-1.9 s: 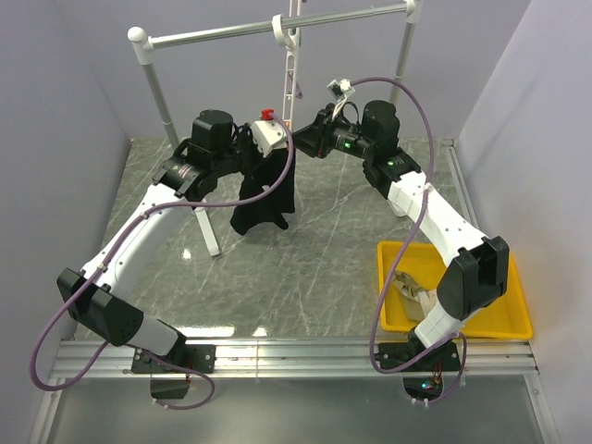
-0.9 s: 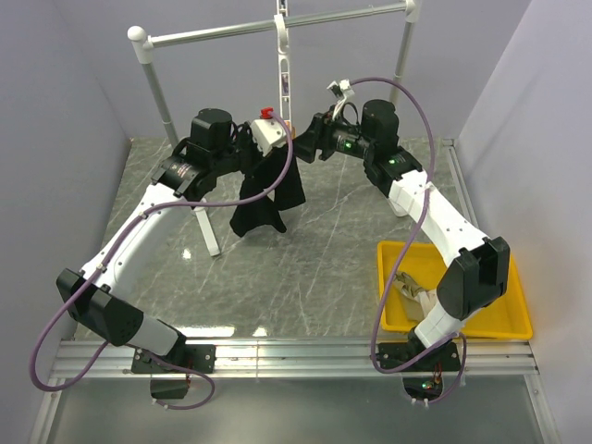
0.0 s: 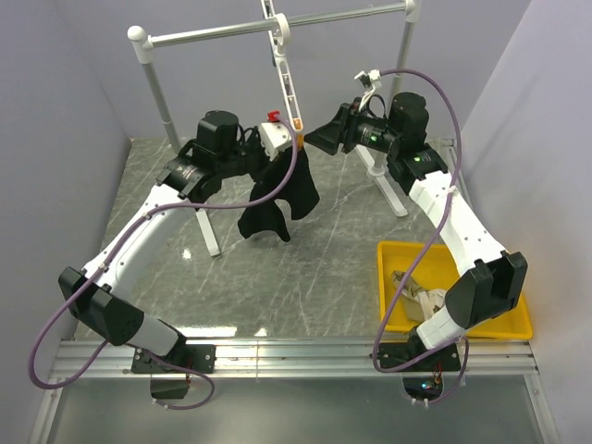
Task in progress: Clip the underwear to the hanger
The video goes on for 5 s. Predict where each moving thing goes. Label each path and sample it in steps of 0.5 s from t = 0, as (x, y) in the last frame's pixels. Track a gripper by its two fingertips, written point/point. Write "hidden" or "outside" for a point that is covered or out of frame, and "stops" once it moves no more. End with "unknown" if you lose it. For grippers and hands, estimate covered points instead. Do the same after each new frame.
black underwear: (279, 192) (315, 196) (285, 191) (266, 188) (272, 190) (273, 190) (273, 190) (268, 190) (267, 190) stops
white hanger with coloured clips: (279, 54) (279, 54) (284, 53) (285, 53) (281, 53) (282, 53) (282, 53) (286, 53) (290, 53) (293, 54) (296, 54)
robot's left gripper: (285, 160)/(285, 160) (305, 163)/(313, 177) (261, 148)/(279, 165) (239, 156)/(257, 168) (249, 152)/(264, 167) (258, 131)/(281, 146) (266, 100)/(292, 110) (267, 109)/(276, 112) (266, 110)/(274, 114) (265, 110)/(273, 115) (270, 114)/(277, 119)
robot's right gripper: (305, 137)/(315, 131) (309, 138)/(321, 131) (309, 135)/(324, 126) (309, 139)/(324, 128) (324, 122)/(338, 109) (301, 113)/(314, 95) (299, 105)/(311, 85) (294, 99)/(306, 77) (281, 101)/(293, 78) (273, 101)/(287, 76) (274, 100)/(288, 78)

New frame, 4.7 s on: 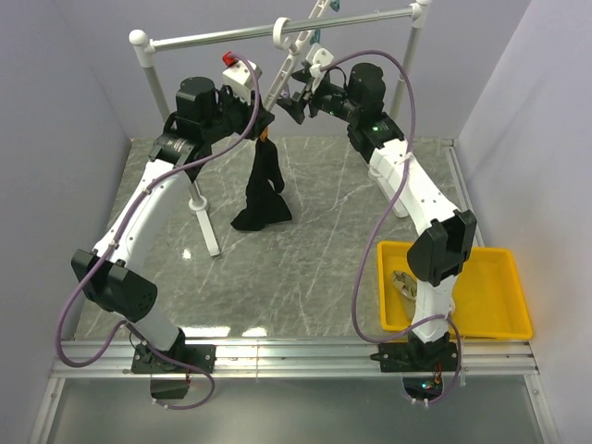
white hanger with coloured clips: (294, 54) (298, 54) (296, 54) (294, 54) (293, 54) (294, 54) (294, 54) (287, 54) (274, 55) (277, 54) (279, 53)
robot's left gripper: (267, 112)/(275, 117) (270, 114)/(277, 119) (265, 113)/(272, 117) (260, 113)/(267, 118) (260, 113)/(267, 118) (261, 114)/(268, 119) (261, 114)/(268, 119) (257, 113)/(264, 118) (247, 138)/(258, 155) (244, 125)/(263, 144) (256, 102)/(279, 118)
robot's right gripper: (274, 101)/(289, 76) (274, 98)/(286, 79) (273, 97)/(280, 87) (273, 97)/(278, 90) (273, 100)/(287, 85) (273, 102)/(294, 80) (273, 95)/(286, 81) (279, 84)/(279, 84) (279, 81)/(279, 81) (279, 86)/(279, 86) (278, 90)/(278, 90)

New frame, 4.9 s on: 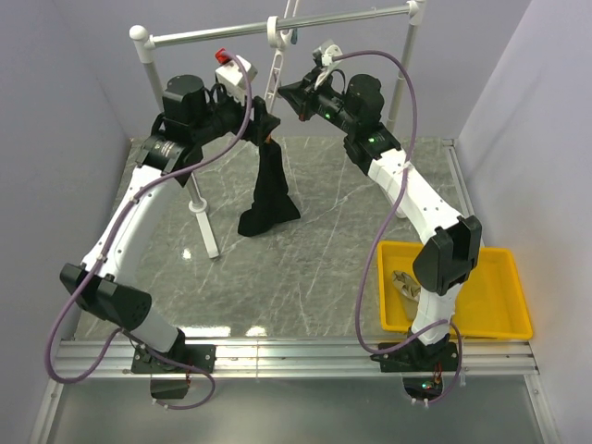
black underwear: (270, 192) (267, 191) (265, 191) (264, 191) (263, 191) (260, 191) stops
robot's left gripper: (256, 103)/(279, 120) (261, 106)/(270, 111) (263, 108)/(270, 112) (261, 109)/(268, 114) (262, 111)/(269, 115) (258, 111)/(265, 115) (255, 111)/(262, 116) (245, 110)/(260, 124) (256, 170)/(260, 206) (292, 214)/(280, 241) (288, 198)/(276, 223)
robot's right gripper: (278, 90)/(278, 90) (275, 93)/(279, 89) (276, 103)/(287, 85) (273, 99)/(284, 80) (271, 97)/(282, 79) (271, 89)/(276, 82) stops

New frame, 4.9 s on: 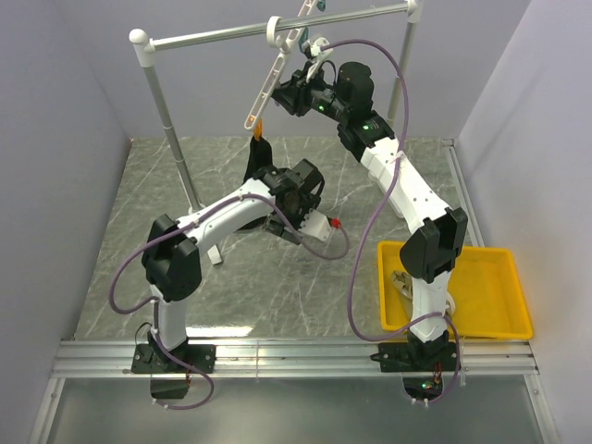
black underwear: (257, 189) (256, 189) (255, 188) (257, 189) (264, 195) (271, 178) (263, 164) (262, 160) (262, 157) stops
robot's left gripper: (288, 204)/(275, 229) (279, 202)/(268, 223) (269, 209)/(264, 220) (271, 217)/(271, 217) (277, 199)/(277, 199) (280, 150)/(280, 150) (267, 130)/(267, 130) (269, 126)/(269, 126) (268, 121)/(268, 121) stops

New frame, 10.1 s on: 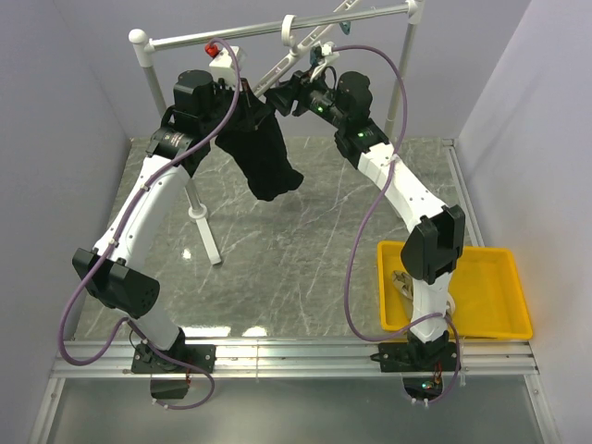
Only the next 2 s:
black underwear: (259, 151) (258, 151) (264, 153) (271, 155) (275, 157)
robot's left gripper: (269, 108)/(269, 108) (268, 108)/(268, 108) (266, 109)/(273, 111) (255, 130)/(278, 142) (224, 149)/(253, 167)
robot's right gripper: (264, 92)/(277, 85) (269, 99)/(287, 89) (275, 108)/(294, 94) (297, 143)/(316, 123) (349, 176)/(374, 159)

